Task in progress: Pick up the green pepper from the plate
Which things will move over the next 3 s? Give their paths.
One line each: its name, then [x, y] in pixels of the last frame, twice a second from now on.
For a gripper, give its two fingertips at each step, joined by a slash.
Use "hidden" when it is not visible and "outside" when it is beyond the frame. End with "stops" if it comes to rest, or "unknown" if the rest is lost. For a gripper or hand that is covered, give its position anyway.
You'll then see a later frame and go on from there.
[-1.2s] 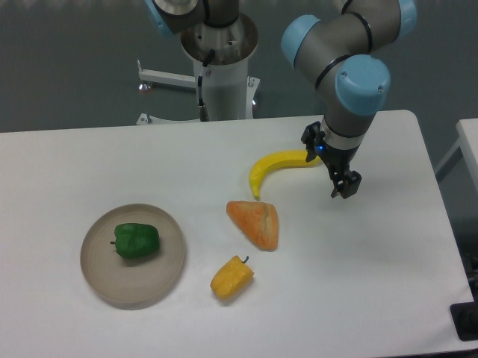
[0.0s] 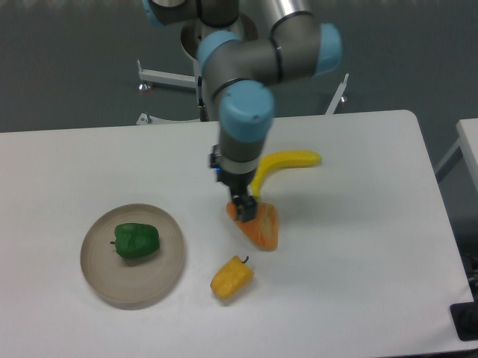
green pepper: [137, 240] [137, 240] [137, 240] [147, 236] [172, 227] [240, 204] [305, 192]
gripper: [237, 214]/[219, 179] [157, 251]/[141, 217] [129, 255]/[116, 220] [130, 257]/[121, 225] [162, 239]/[154, 226] [248, 213]/[237, 201] [313, 200]/[301, 190]

